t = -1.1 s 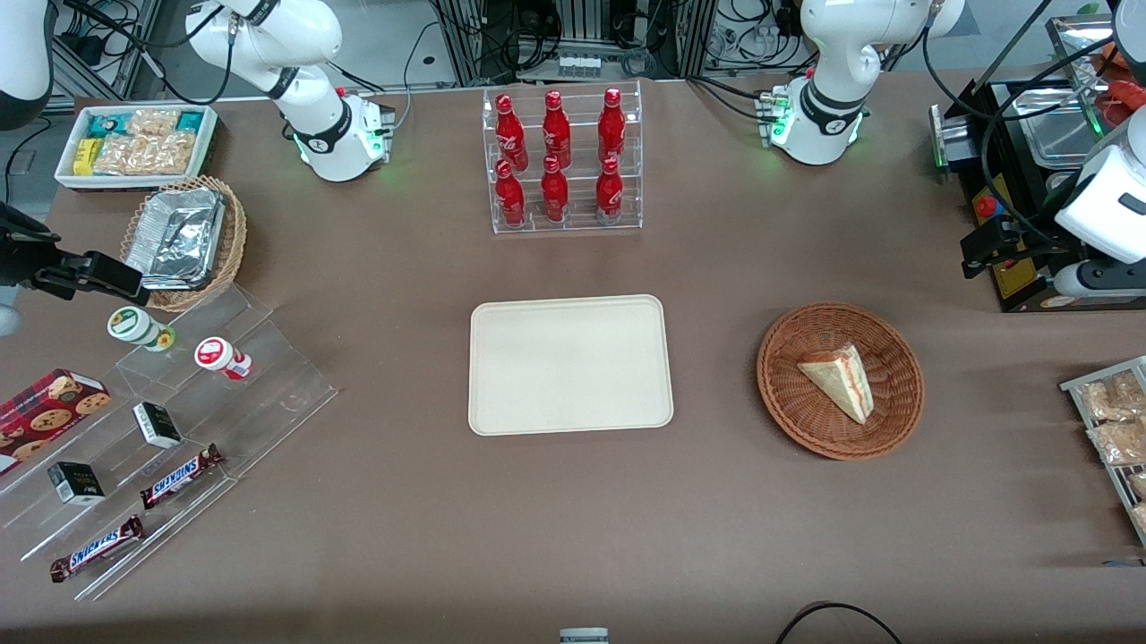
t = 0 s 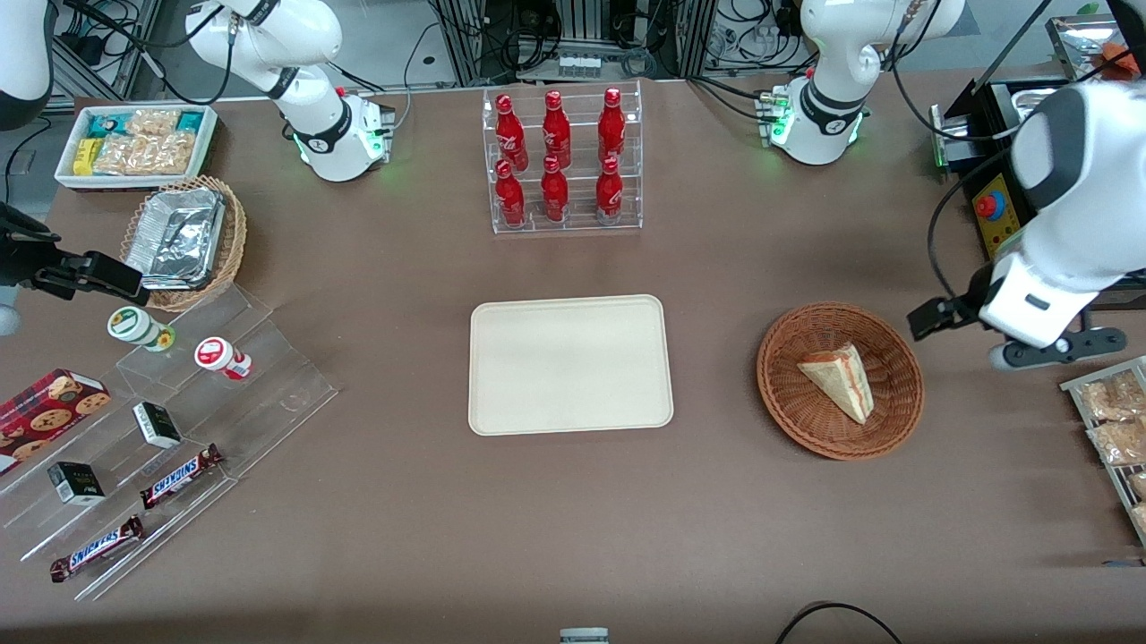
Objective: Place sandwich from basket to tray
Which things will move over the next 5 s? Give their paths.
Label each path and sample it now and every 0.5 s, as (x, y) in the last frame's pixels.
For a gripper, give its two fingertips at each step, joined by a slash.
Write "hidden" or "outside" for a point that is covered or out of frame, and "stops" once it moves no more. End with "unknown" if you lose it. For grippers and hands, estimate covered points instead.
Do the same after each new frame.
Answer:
triangular sandwich: (840, 381) (840, 381) (840, 381) (840, 381) (844, 383) (854, 386) (796, 386) (694, 382) (619, 372) (593, 366) (575, 361)
gripper: (919, 333)/(982, 323) (880, 363)/(927, 340) (842, 367)/(883, 342) (827, 373)/(867, 349) (825, 373)/(853, 357) (847, 373)/(857, 366) (800, 364)/(808, 361) (683, 350)/(692, 349) (611, 344)/(620, 343) (580, 336)/(588, 337) (568, 334)/(576, 334)

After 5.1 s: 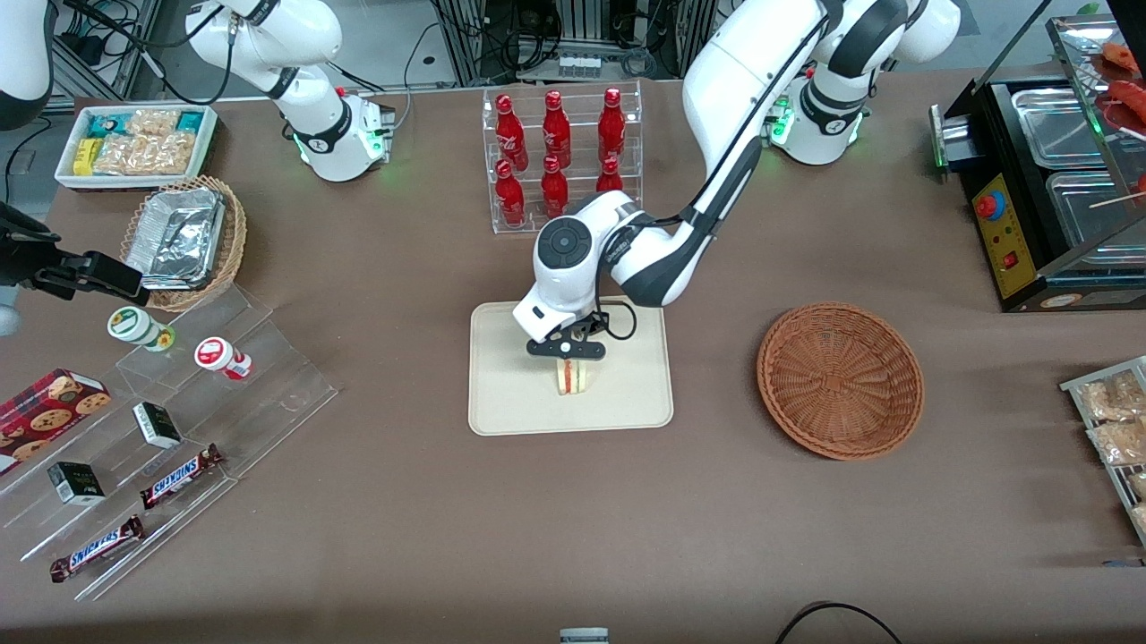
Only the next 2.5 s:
gripper: (568, 336)/(575, 337) (556, 340)/(583, 341) (547, 345)/(598, 343) (629, 359)/(687, 347) (752, 343)/(818, 336) (868, 293)/(937, 293)

